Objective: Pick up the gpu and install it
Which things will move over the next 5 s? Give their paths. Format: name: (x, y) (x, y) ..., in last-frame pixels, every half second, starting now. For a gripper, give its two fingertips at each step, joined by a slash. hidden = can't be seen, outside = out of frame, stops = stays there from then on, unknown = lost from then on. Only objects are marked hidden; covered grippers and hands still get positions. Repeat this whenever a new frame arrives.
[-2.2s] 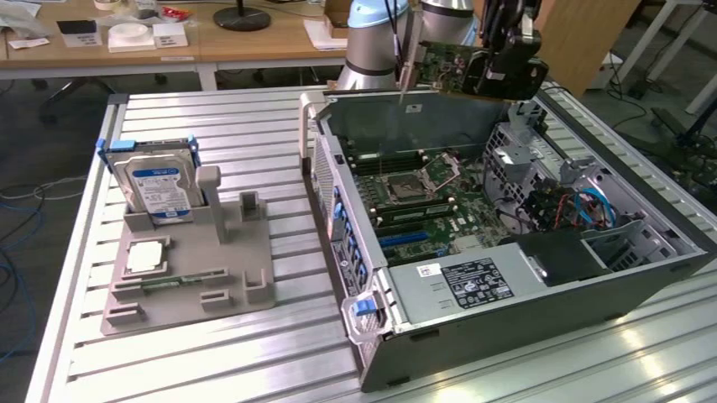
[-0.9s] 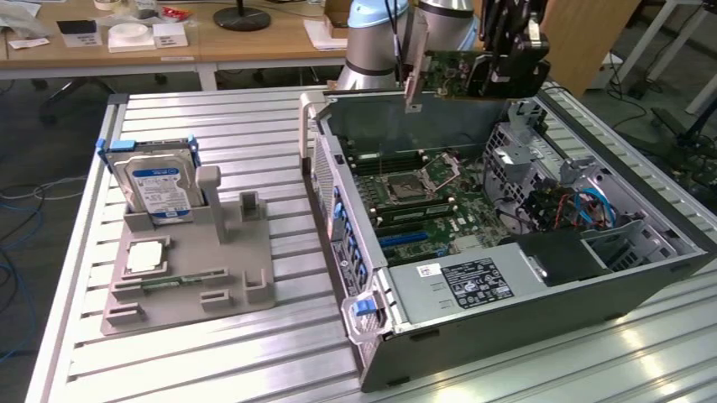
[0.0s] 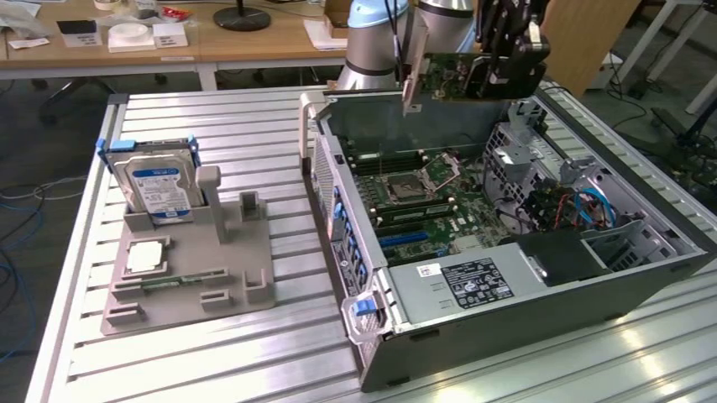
green graphics card: (475, 76) (472, 79) (469, 83) (466, 86) (464, 91) (463, 96) (462, 100) (461, 102) (461, 104) (459, 107) (457, 110)
gripper: (481, 85)/(486, 95) (477, 89)/(482, 98) (474, 92)/(480, 101) (470, 95)/(475, 104) (468, 101)/(474, 111) (467, 104)/(473, 113) (465, 107)/(472, 117) (464, 110)/(471, 119) (464, 111)/(470, 120) (463, 114)/(470, 123) (462, 117)/(469, 126)

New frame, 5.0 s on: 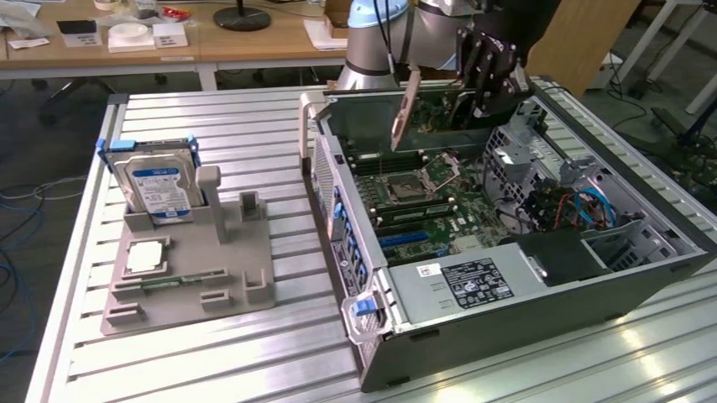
green graphics card: (457, 110) (455, 113) (452, 118) (449, 123) (447, 128) (445, 132) (443, 136) (442, 139) (440, 143) (439, 146) (438, 149)
gripper: (462, 117)/(469, 126) (462, 120)/(467, 130) (460, 126)/(466, 135) (455, 130)/(461, 140) (454, 133)/(459, 143) (452, 137)/(458, 147) (451, 141)/(456, 150) (449, 143)/(455, 153) (449, 147)/(454, 157) (449, 151)/(454, 161) (448, 154)/(453, 164)

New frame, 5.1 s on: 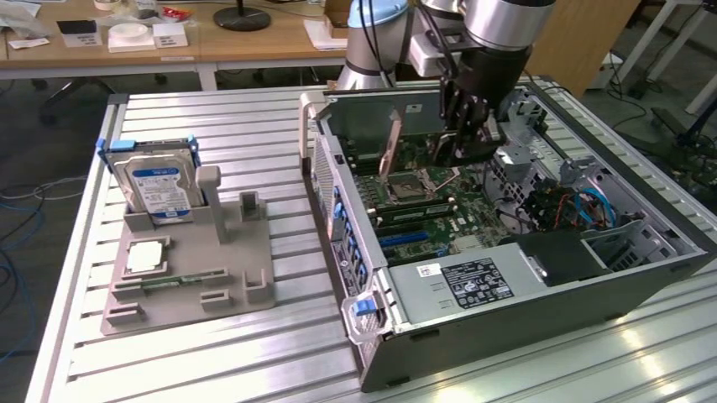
green graphics card: (438, 150) (438, 150) (438, 151) (438, 153) (438, 155) (438, 159) (439, 163) (436, 174) (432, 178) (428, 182) (424, 185)
gripper: (447, 154)/(453, 164) (447, 155)/(452, 164) (447, 155)/(452, 165) (446, 157)/(451, 167) (446, 160)/(451, 169) (446, 162)/(451, 171) (447, 168)/(452, 177) (445, 179)/(450, 188) (442, 184)/(447, 194) (435, 187)/(439, 197) (433, 192)/(438, 201)

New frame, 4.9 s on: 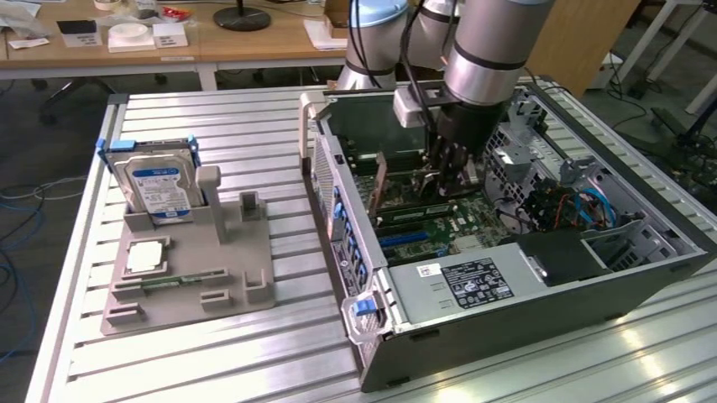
green graphics card: (425, 185) (423, 188) (422, 191) (420, 194) (419, 196) (418, 198) (417, 200) (415, 202) stops
gripper: (433, 191)/(438, 200) (432, 196)/(437, 205) (429, 199)/(434, 208) (428, 201)/(432, 210) (424, 203)/(429, 213) (423, 205)/(428, 214) (422, 207)/(427, 217) (422, 209)/(427, 219) (421, 211)/(425, 221) stops

